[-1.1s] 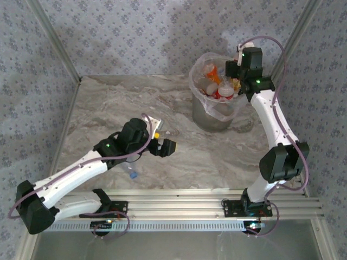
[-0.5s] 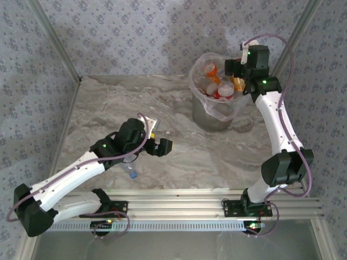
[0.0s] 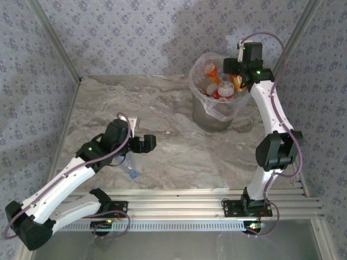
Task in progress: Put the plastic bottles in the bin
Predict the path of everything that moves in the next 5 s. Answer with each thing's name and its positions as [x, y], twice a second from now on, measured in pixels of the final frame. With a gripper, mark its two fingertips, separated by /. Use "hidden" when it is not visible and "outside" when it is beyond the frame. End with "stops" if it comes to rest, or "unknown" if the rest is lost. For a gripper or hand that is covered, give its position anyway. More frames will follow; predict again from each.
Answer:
clear water bottle with blue label: [126, 157] [126, 157] [126, 157] [126, 157] [127, 156] [148, 144] [169, 132] [181, 130] [198, 108] [211, 75] [214, 79]
robot's left gripper: [136, 137]/[154, 138] [124, 153]/[143, 151] [119, 161]/[138, 156] [117, 168]/[135, 162] [122, 164]/[135, 160] [146, 146]/[155, 147] [170, 137]/[176, 142] [180, 139]/[187, 145] [177, 134]/[188, 144] [165, 133]/[179, 144] [161, 133]/[176, 144]
robot's right gripper: [230, 61]/[249, 61] [229, 69]/[247, 68] [227, 65]/[250, 64] [213, 96]/[233, 94] [203, 109]/[220, 108] [193, 111]/[206, 115] [174, 116]/[186, 117] [173, 115]/[181, 115] [189, 88]/[199, 87] [208, 53]/[223, 51] [205, 63]/[219, 59]

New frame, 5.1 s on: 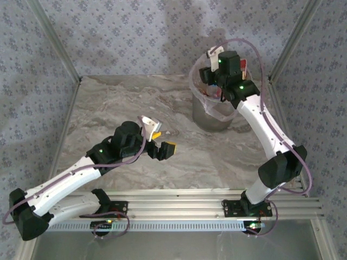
robot's left gripper: [162, 133]/[176, 144] [162, 134]/[177, 145] [162, 134]/[176, 145] [160, 134]/[175, 145] [159, 133]/[175, 143] [140, 122]/[158, 128] [111, 127]/[132, 130] [93, 137]/[114, 134] [97, 132]/[116, 130] [98, 128]/[117, 126] [99, 125]/[117, 124]
robot's right gripper: [205, 67]/[219, 63] [205, 74]/[221, 69] [210, 64]/[230, 60] [215, 72]/[225, 70] [213, 69]/[228, 67] [220, 83]/[243, 80] [229, 121]/[251, 121] [237, 132]/[258, 135] [235, 127]/[255, 129] [237, 123]/[256, 125] [231, 125]/[250, 125]

